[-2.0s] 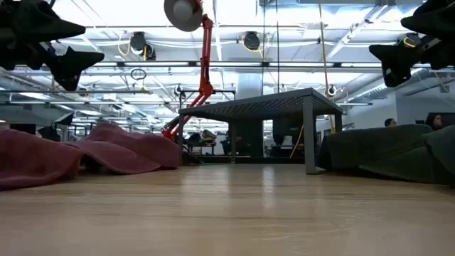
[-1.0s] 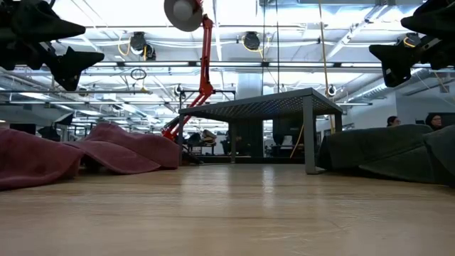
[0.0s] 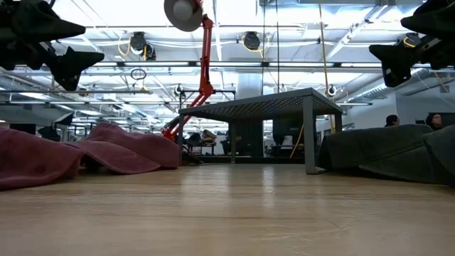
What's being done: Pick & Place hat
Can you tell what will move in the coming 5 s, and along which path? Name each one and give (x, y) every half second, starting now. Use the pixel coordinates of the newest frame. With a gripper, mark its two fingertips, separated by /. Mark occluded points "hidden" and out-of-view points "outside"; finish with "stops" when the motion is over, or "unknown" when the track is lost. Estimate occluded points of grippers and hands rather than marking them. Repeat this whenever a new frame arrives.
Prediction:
robot's left gripper: (104, 55)/(84, 29) (104, 55)/(84, 29) (104, 55)/(84, 29) (103, 45)/(83, 18) (109, 20)/outside (126, 34)/(124, 3) (101, 53)/(108, 24) (92, 53)/(91, 28) (65, 63)/(53, 46) (82, 79)/(77, 71) (77, 86)/(76, 86)

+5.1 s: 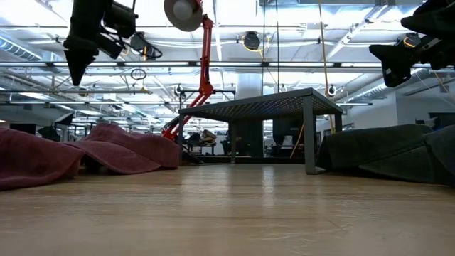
maroon baseball cap: hidden hidden hidden hidden hidden hidden hidden hidden hidden (92, 135) (91, 110)
robot's left gripper: (74, 87)/(74, 87) (84, 93)/(93, 91) (100, 98)/(117, 99) (104, 107)/(123, 109) (110, 114)/(129, 116) (110, 118)/(128, 122) (106, 135)/(123, 139) (105, 143)/(120, 146) (113, 141)/(115, 142) (111, 117)/(111, 117) (115, 88)/(116, 88)

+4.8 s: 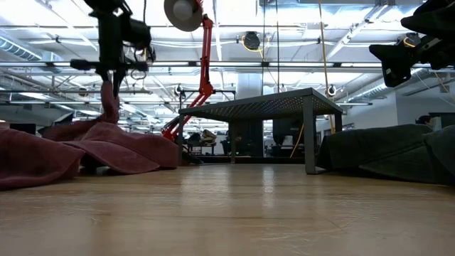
maroon baseball cap: (87, 121) (98, 93) (124, 64) hidden hidden hidden hidden hidden hidden hidden hidden
robot's left gripper: (113, 99)/(113, 99) (115, 73)/(116, 73) (132, 35)/(132, 34) outside outside outside outside outside outside outside outside
robot's right gripper: (404, 35)/(374, 58) (404, 35)/(374, 58) (404, 35)/(374, 58) (404, 35)/(374, 58) (404, 35)/(374, 58) (404, 27)/(374, 52) outside/(369, 10) outside outside outside outside

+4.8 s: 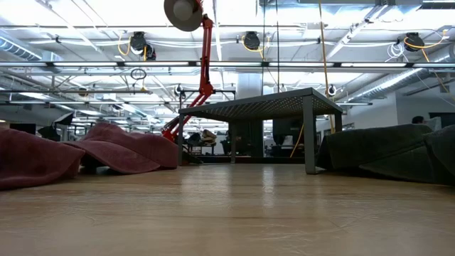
maroon baseball cap: hidden hidden hidden hidden (272, 1) (268, 9) (247, 36) (235, 59) (228, 76) (224, 86) (231, 87)
robot's right gripper: outside outside outside outside outside outside (231, 2)/(231, 2) (220, 29)/(220, 29) (224, 43)/(224, 43) (233, 58)/(233, 58) (244, 67)/(244, 67)

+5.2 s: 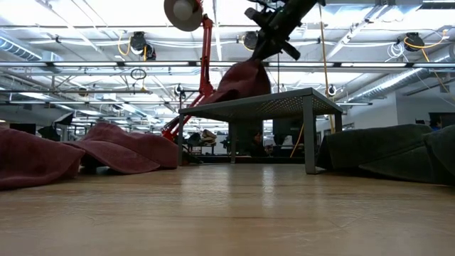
robot's left gripper: outside outside outside outside outside outside outside outside (80, 10)/outside (71, 62)/(51, 59) (63, 119)/(41, 128)
robot's right gripper: (251, 61)/(251, 61) (250, 65)/(250, 65) (248, 67)/(249, 67) (246, 65)/(255, 72) (255, 66)/(267, 73) (277, 51)/(288, 59) (297, 16)/(304, 33) (301, 12)/(305, 30) stops

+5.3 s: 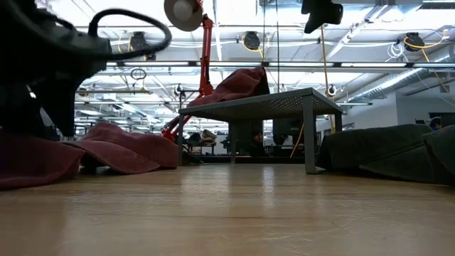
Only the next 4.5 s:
maroon baseball cap: (122, 149) (128, 139) (131, 149) (131, 150) (127, 150) (112, 143) (124, 106) (181, 46) hidden hidden
maroon baseball cap: (30, 159) (28, 164) (27, 164) (28, 163) (29, 162) (31, 160) (35, 159) (39, 159) stops
robot's left gripper: (70, 135)/(51, 151) (67, 154)/(52, 174) (77, 131)/(68, 150) (91, 132)/(82, 152) (95, 141)/(87, 153) (76, 130)/(75, 131) (98, 59)/(98, 60) outside outside outside
robot's right gripper: (301, 13)/(305, 30) (295, 10)/(299, 28) (291, 7)/(295, 26) (287, 5)/(291, 24) outside/(283, 19) outside/(283, 19) (282, 0)/(285, 20) outside/(287, 20) outside/(274, 7) outside

